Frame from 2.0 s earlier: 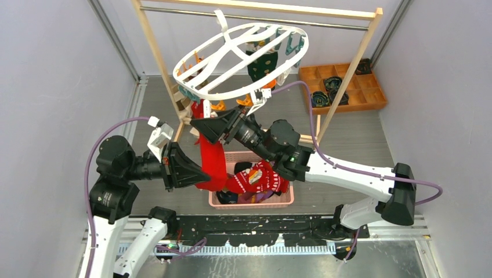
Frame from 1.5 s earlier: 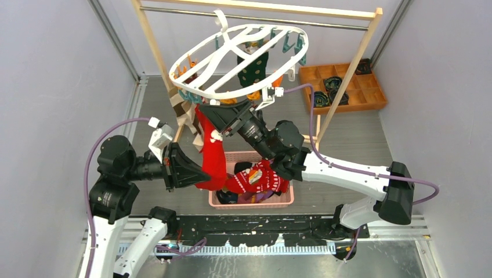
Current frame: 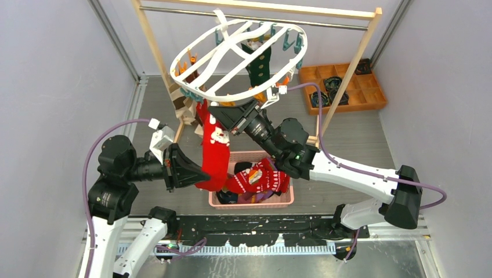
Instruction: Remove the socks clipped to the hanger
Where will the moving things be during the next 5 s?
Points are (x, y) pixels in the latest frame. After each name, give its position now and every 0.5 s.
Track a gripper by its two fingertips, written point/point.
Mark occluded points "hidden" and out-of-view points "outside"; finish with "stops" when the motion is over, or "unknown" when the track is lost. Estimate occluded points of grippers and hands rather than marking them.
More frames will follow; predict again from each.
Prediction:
red sock with white motif: (215, 154) (213, 168) (211, 182) (220, 186) (236, 183) (246, 181) stops
red sock: (202, 118) (202, 119) (202, 121) (200, 120) (197, 118) (196, 117) (196, 117) (197, 120) (200, 129) (205, 139) (207, 142)
brown and beige striped sock: (191, 115) (192, 113) (192, 111) (191, 108) (190, 104) (189, 101) (188, 100) (187, 100) (185, 106) (183, 119) (184, 116)
brown and beige striped sock: (182, 103) (182, 100) (182, 97) (187, 92) (196, 86) (202, 83) (205, 82) (205, 82) (194, 90) (175, 106) (177, 105)
dark green dotted sock: (258, 60) (258, 59) (258, 59) (259, 60) (262, 63) (265, 66) (267, 67) (268, 70) (258, 66) (240, 57) (252, 65)
left gripper: (211, 177)/(210, 180) (210, 180)/(209, 183) (209, 183)/(209, 186) (206, 177)/(209, 186) (201, 165)/(210, 183) (198, 150)/(208, 171) (197, 132)/(202, 142) (197, 124)/(198, 127) (200, 137)/(200, 140) (203, 151)/(202, 154) (205, 157)/(204, 160)
right gripper: (208, 108)/(211, 107) (210, 140)/(213, 137) (213, 171)/(214, 168) (226, 183)/(228, 179) (247, 180)/(249, 176) (261, 179)/(261, 172) (264, 180)/(260, 168) (263, 182)/(255, 165) (243, 178)/(243, 162) (206, 161)/(226, 149) (191, 128)/(210, 122)

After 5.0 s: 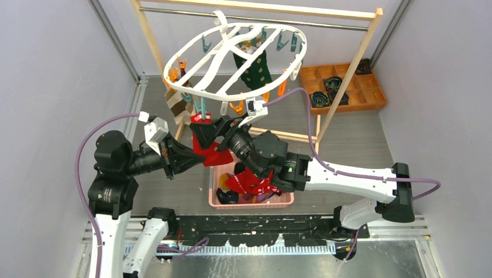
white oval clip hanger: (235, 61) (236, 60) (236, 60) (234, 61) (234, 61) (234, 60) (233, 58) (229, 56) (225, 54) stops
dark green dotted sock: (253, 66) (252, 66) (247, 63) (243, 61) (245, 62) (243, 62) (245, 61) (239, 61) (232, 61) stops
left gripper: (205, 157)/(204, 160) (205, 155)/(204, 158) (204, 154)/(204, 157) (203, 155)/(202, 158) (203, 155)/(202, 158) (202, 153)/(202, 156) (204, 151)/(205, 156) (207, 149)/(209, 159) (209, 147)/(214, 162) (211, 148)/(215, 161) (212, 154)/(213, 159)
right gripper: (190, 126)/(209, 120) (186, 127)/(205, 121) (187, 139)/(204, 132) (198, 156)/(205, 142) (201, 153)/(199, 136) (192, 145)/(196, 131) (188, 130)/(203, 120) (193, 129)/(202, 121) (197, 127)/(202, 123) (198, 130)/(201, 126) (196, 135)/(201, 131)

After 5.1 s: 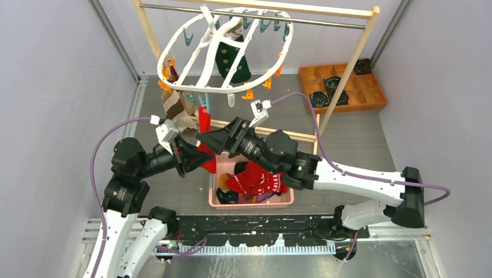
red sock with white motif: (248, 180) (248, 180) (248, 180) (248, 180) (248, 180) (248, 180) (248, 180) (248, 180) (248, 180) (248, 180) (259, 180)
red sock: (207, 141) (208, 144) (209, 143) (209, 142) (209, 142) (209, 145) (208, 162) (210, 170) (219, 172) (232, 180) (244, 179)
dark green dotted sock: (232, 58) (227, 55) (228, 55) (228, 54) (228, 54) (225, 54) (218, 53) (222, 54) (230, 55) (240, 59) (236, 56)
left gripper: (212, 155)/(212, 158) (215, 160)/(214, 164) (215, 160)/(214, 164) (215, 160)/(214, 164) (215, 160)/(214, 164) (215, 162)/(214, 165) (214, 172)/(213, 175) (212, 177)/(212, 180) (209, 167)/(213, 185) (201, 160)/(213, 186) (197, 156)/(213, 177)
right gripper: (196, 137)/(201, 133) (192, 121)/(211, 116) (188, 108)/(202, 99) (189, 107)/(201, 95) (190, 102)/(201, 92) (195, 100)/(204, 92) (198, 112)/(213, 101) (203, 149)/(213, 141) (215, 167)/(217, 164) (233, 174)/(236, 167) (245, 167)/(255, 155)

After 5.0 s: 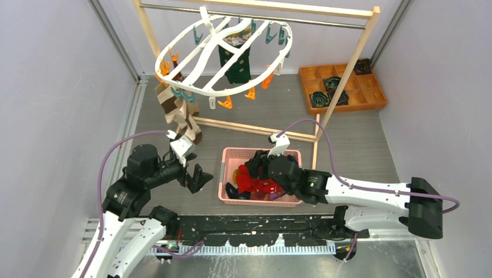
brown and beige striped sock: (188, 122) (198, 124) (197, 124) (200, 126) (217, 137) (232, 148) (216, 153) (208, 155) (204, 155) (199, 152) (198, 148)
brown and beige striped sock: (170, 104) (176, 107) (176, 108) (178, 109) (182, 111) (187, 112) (181, 115) stops
dark green dotted sock: (235, 56) (231, 55) (230, 54) (228, 54) (226, 53) (224, 52) (222, 57) stops
left gripper: (197, 156)/(213, 177) (193, 140)/(211, 160) (187, 138)/(202, 158) (183, 136)/(194, 155) (185, 134)/(196, 153) (187, 132)/(198, 151) (194, 141)/(203, 161) (200, 151)/(208, 170) (206, 160)/(211, 177) (206, 166)/(207, 174) (205, 165)/(205, 169)
right gripper: (246, 166)/(257, 154) (248, 184)/(254, 173) (219, 160)/(225, 151) (199, 140)/(205, 135) (219, 148)/(224, 144) (238, 156)/(241, 153) (218, 168)/(221, 165) (207, 171)/(209, 168) (200, 169)/(202, 166) (196, 135)/(212, 131) (188, 115)/(207, 108)

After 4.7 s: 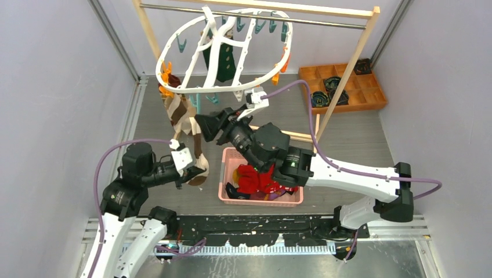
brown and beige striped sock: (198, 151) (201, 146) (215, 144) (221, 145) (221, 150) (228, 175) (237, 180) (248, 178) (259, 176) stops
brown and beige striped sock: (179, 113) (180, 118) (184, 117) (187, 123) (188, 118) (194, 121) (189, 117) (181, 111) (173, 104) stops
dark green dotted sock: (220, 55) (217, 58) (213, 56) (212, 57) (212, 56) (207, 57) (215, 58) (227, 60) (240, 61) stops
left gripper: (204, 168)/(204, 171) (208, 164)/(208, 168) (220, 162)/(220, 166) (228, 162)/(228, 166) (228, 164)/(228, 169) (224, 167)/(224, 180) (218, 160)/(220, 176) (210, 151)/(217, 168) (203, 142)/(214, 159) (190, 138)/(203, 154) (177, 130)/(189, 143)
right gripper: (195, 117)/(218, 112) (187, 112)/(204, 103) (195, 103)/(206, 92) (196, 102)/(204, 93) (199, 105)/(208, 96) (209, 135)/(226, 120) (224, 149)/(238, 136) (240, 159)/(249, 149) (257, 168)/(260, 162) (256, 159)/(259, 140) (236, 148)/(247, 133)

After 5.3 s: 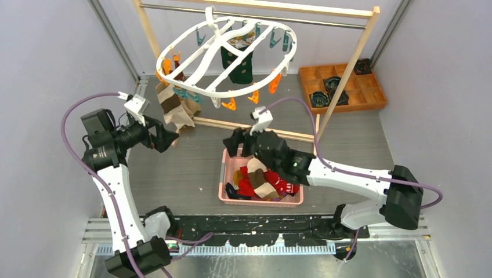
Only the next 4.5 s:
brown and beige striped sock: (176, 106) (178, 109) (179, 111) (187, 126) (195, 142) (202, 146) (214, 157) (219, 162) (215, 158) (212, 150)
dark green dotted sock: (238, 58) (235, 58) (232, 58) (229, 59) (225, 60) (193, 69) (196, 74) (195, 76) (194, 74) (199, 71)
left gripper: (169, 124)/(179, 136) (169, 117)/(174, 126) (168, 110)/(168, 115) (179, 123)/(179, 127) (190, 136)/(189, 139) (194, 143)/(195, 148) (200, 147)/(204, 158) (208, 151)/(214, 163) (215, 154)/(219, 161) (217, 154)/(217, 157)
right gripper: (223, 141)/(238, 129) (228, 158)/(243, 148) (234, 174)/(248, 165) (214, 164)/(232, 152) (194, 153)/(216, 138) (196, 161)/(210, 154) (209, 172)/(216, 167) (214, 178)/(217, 175) (215, 168)/(224, 162) (219, 151)/(238, 141)

